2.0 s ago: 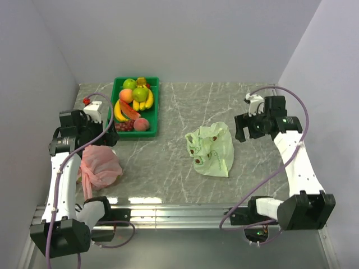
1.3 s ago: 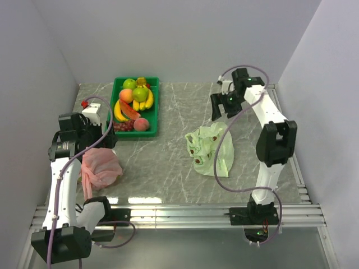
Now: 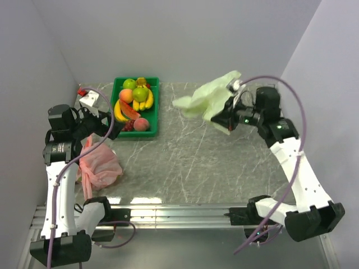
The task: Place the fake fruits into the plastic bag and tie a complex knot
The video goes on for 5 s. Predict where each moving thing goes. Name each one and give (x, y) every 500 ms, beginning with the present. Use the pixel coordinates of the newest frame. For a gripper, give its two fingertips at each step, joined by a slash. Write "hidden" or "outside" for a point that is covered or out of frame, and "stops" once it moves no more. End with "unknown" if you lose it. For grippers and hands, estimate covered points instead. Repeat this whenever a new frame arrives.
light green plastic bag: (210, 100) (204, 136) (206, 144) (200, 143) (194, 147) (196, 150) (187, 138) (187, 140) (190, 141) (194, 144) (198, 148)
robot's left gripper: (108, 114)/(125, 123) (146, 125)/(154, 144) (174, 128)/(178, 146) (177, 134)/(177, 134) (155, 137)/(155, 137) (164, 137)/(164, 137) (168, 133)/(168, 133) (163, 134)/(163, 134) (157, 128)/(157, 128) (174, 137)/(174, 137) (176, 134)/(177, 134)
robot's right gripper: (211, 118)/(211, 118) (207, 134)/(207, 134) (208, 139)/(208, 139) (218, 140)/(218, 140) (230, 149)/(237, 142) (207, 147)/(218, 130) (195, 144)/(209, 129) (229, 137)/(229, 137) (237, 141)/(241, 137) (207, 140)/(218, 121) (207, 146)/(207, 145)

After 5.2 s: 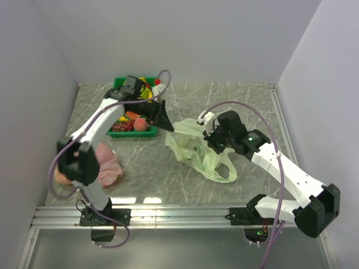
light green plastic bag: (200, 149) (201, 149) (202, 149) (198, 146) (197, 147) (201, 153) (206, 145) (213, 140) stops
robot's left gripper: (169, 128)/(174, 130) (158, 134)/(170, 143) (164, 142)/(179, 150) (162, 129)/(162, 129) (163, 130)/(163, 130) (174, 130)/(174, 130) (152, 103)/(164, 112) (125, 102)/(143, 99) (129, 114)/(146, 112) (138, 121)/(155, 120) (134, 119)/(152, 119)
robot's right gripper: (209, 145)/(209, 145) (210, 143)/(210, 143) (210, 142)/(210, 142) (217, 148)/(217, 148) (218, 151)/(230, 143) (206, 146)/(216, 134) (221, 134)/(221, 134) (225, 132)/(225, 132) (223, 131)/(223, 131) (221, 133)/(221, 133) (220, 134)/(220, 134)

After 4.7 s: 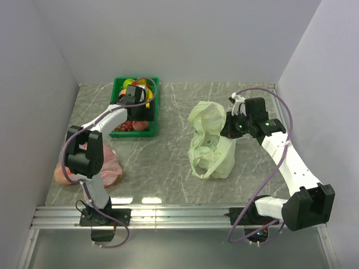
light green plastic bag: (211, 140) (210, 141) (209, 141) (203, 139) (194, 138) (195, 139) (195, 141) (195, 143) (195, 142) (195, 143) (192, 141)
pink peach: (140, 124) (142, 117) (143, 111) (160, 106) (184, 113) (190, 122) (197, 126) (198, 127) (182, 120) (193, 142) (193, 142)
robot's left gripper: (136, 120)/(153, 120) (134, 127)/(151, 128) (136, 129)/(150, 129) (156, 100)/(169, 105) (183, 113)/(191, 124) (188, 126)/(197, 135) (193, 125)/(201, 136) (194, 126)/(202, 136) (175, 121)/(185, 131) (189, 124)/(199, 138) (144, 86)/(160, 92)
robot's right gripper: (221, 133)/(221, 133) (220, 134)/(220, 134) (219, 134)/(219, 134) (210, 132)/(210, 132) (206, 132)/(206, 132) (207, 131)/(207, 131) (204, 134)/(204, 134) (205, 135)/(205, 135) (208, 137)/(208, 137) (206, 134)/(206, 134) (205, 134)/(205, 134)

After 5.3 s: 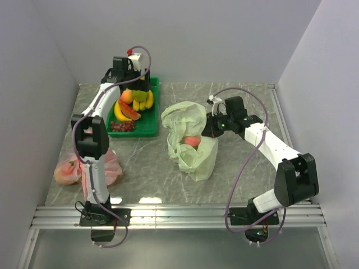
green pear: (140, 94) (141, 92) (140, 90) (167, 108) (191, 129) (182, 147) stops
watermelon slice: (129, 110) (129, 110) (130, 110) (130, 110) (130, 110) hidden (130, 110) (130, 110) (129, 110) (141, 88) (182, 110)
robot's left gripper: (136, 84)/(151, 87) (134, 92)/(149, 96) (137, 93)/(148, 96) (157, 86)/(167, 95) (186, 124)/(194, 136) (164, 105)/(176, 112) (124, 98)/(139, 95) (119, 105)/(132, 101) (124, 110)/(130, 109) (131, 82)/(136, 81) (190, 106)/(194, 109)

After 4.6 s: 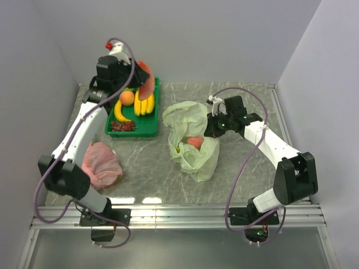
watermelon slice: (146, 81) (194, 120) (198, 136) (198, 136) (198, 136) (198, 136) (198, 136) (198, 136) (200, 137) hidden hidden
bunch of yellow bananas: (144, 100) (144, 97) (144, 98) (144, 98) (144, 99) (144, 99) (145, 98) (147, 91) (168, 99) (189, 135) (194, 143)
robot's left gripper: (144, 76)/(149, 75) (197, 114)/(201, 117) (191, 118)/(206, 129) (143, 65)/(161, 69) (133, 79)/(148, 83) (139, 79)/(152, 83) (146, 87)/(148, 88) (142, 76)/(143, 76) (175, 83)/(175, 84) (199, 119)/(199, 119) (190, 113)/(198, 122)
robot's right gripper: (204, 134)/(204, 134) (207, 133)/(207, 133) (208, 132)/(208, 132) (209, 132)/(209, 132) (209, 132)/(209, 132) (209, 132)/(209, 132) (209, 132)/(209, 132) (210, 131)/(210, 131) (212, 131)/(212, 131) stops

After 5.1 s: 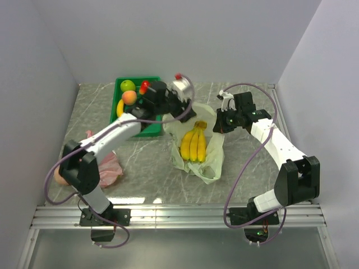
light green plastic bag: (195, 142) (195, 142) (196, 142) (196, 142) (196, 142) (197, 143) (197, 143) (194, 141) (187, 136) (180, 131) (185, 132)
orange peach: (130, 98) (130, 98) (130, 100) (130, 107) (134, 110) (161, 118) (189, 126) (205, 130) hidden hidden hidden
robot's left gripper: (187, 105)/(196, 114) (134, 62)/(151, 64) (126, 93)/(141, 91) (126, 103)/(142, 101) (127, 112)/(142, 110) (139, 93)/(151, 93) (190, 109)/(197, 118) (206, 134)/(213, 143) (184, 108)/(191, 120) (146, 115)/(150, 125) (179, 123)/(180, 133)

